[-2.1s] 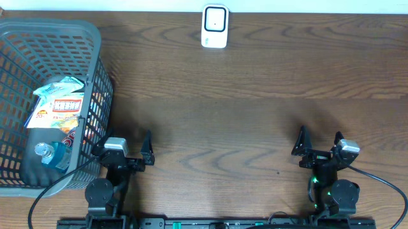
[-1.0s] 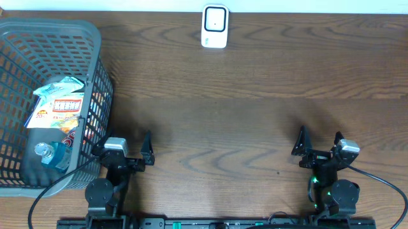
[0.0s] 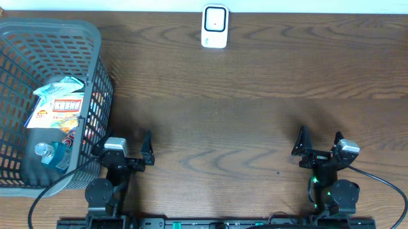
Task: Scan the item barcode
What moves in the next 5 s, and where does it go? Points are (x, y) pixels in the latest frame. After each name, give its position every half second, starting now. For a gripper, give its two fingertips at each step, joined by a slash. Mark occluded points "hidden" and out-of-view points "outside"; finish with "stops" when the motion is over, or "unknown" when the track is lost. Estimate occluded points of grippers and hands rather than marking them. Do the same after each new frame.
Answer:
robot's left gripper: (115, 128)/(149, 132) (115, 128)/(149, 132) (115, 128)/(149, 132) (115, 128)/(149, 132) (115, 128)/(149, 132) (115, 128)/(149, 131) (123, 127)/(155, 133) (124, 117)/(158, 130) (145, 99)/(173, 117) (158, 98)/(180, 117) (64, 84)/(90, 59)

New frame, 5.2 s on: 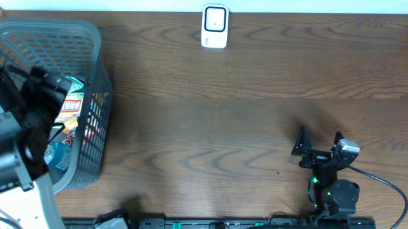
blue mouthwash bottle: (54, 155) (54, 155) (54, 155) (54, 155) (54, 155) (54, 155) (55, 155) (45, 133) (103, 96) (166, 74) (190, 102)
robot's left gripper: (41, 114)/(55, 76) (48, 148)/(40, 110) (58, 164)/(38, 135) (63, 169)/(39, 146) (64, 165)/(42, 144) (56, 164)/(47, 153) (51, 162)/(47, 155) (28, 142)/(22, 132) (52, 78)/(47, 65) (151, 72)/(156, 63) (178, 91)/(188, 87)

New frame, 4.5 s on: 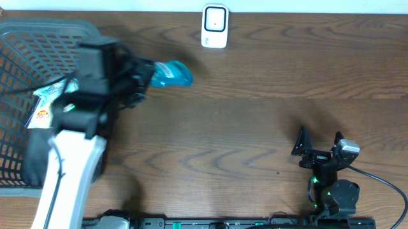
blue mouthwash bottle: (166, 74) (190, 102) (190, 105) (189, 109) stops
robot's left gripper: (151, 72)/(156, 63) (178, 91)/(188, 87) (182, 98)/(192, 96) (182, 97)/(192, 95) (180, 98)/(195, 95) (167, 103)/(197, 98) (123, 96)/(164, 88) (54, 137)/(99, 118) (62, 141)/(90, 110) (59, 141)/(86, 109) (18, 146)/(43, 106)

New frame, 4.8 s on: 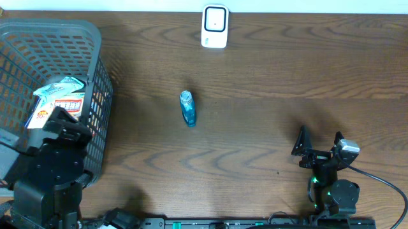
robot's left gripper: (39, 142)/(64, 106) outside/(22, 110) outside outside outside (11, 174)/(5, 132) (11, 181)/(1, 141) (13, 181)/(3, 140) (20, 166)/(13, 129) (43, 143)/(42, 111) (62, 126)/(68, 96)

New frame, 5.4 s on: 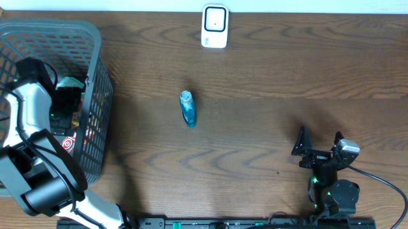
large yellow-white wipes pack: (61, 112) (61, 112) (61, 98) (55, 80) (85, 66) (226, 67) (249, 96) (238, 101) (231, 105) (230, 108) (229, 111)
small teal packet: (59, 88) (59, 88) (61, 88) hidden hidden (61, 98) stops
robot's left gripper: (74, 130)/(79, 101) (80, 117)/(82, 99) (81, 98)/(81, 97) (53, 75)/(53, 73) (108, 68)/(109, 67) (243, 78)/(244, 78) (254, 108)/(255, 107) (241, 112)/(242, 112) (237, 114)/(239, 113) (230, 114)/(248, 108) (233, 107)/(261, 101)

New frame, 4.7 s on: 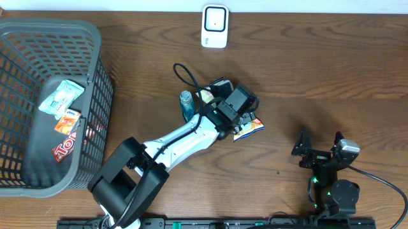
red candy bar: (75, 141) (75, 141) (75, 141) (75, 141) (75, 141) (75, 141) (75, 141) hidden hidden (54, 113) (90, 88)
grey plastic basket: (48, 106) (48, 106) (48, 106) (48, 106) (48, 106) (48, 106) (48, 106) (49, 107) (52, 110) (55, 112) (55, 112)
small teal packet: (61, 98) (61, 98) (61, 98) (61, 98) (61, 98) (61, 98) (61, 98) (62, 98) (67, 99) (71, 101) (71, 101)
small orange packet: (68, 122) (68, 122) (68, 122) (68, 122) (68, 122) hidden hidden hidden hidden (76, 123) (76, 123)
robot's left gripper: (229, 115)/(251, 107) (237, 101)/(269, 98) (116, 75)/(152, 57) (27, 138)/(36, 97) (58, 148)/(61, 116) (79, 151)/(83, 126) (80, 143)/(85, 118) (77, 141)/(77, 140) (71, 143)/(71, 142) (41, 108)/(41, 107) (100, 82)/(100, 82)

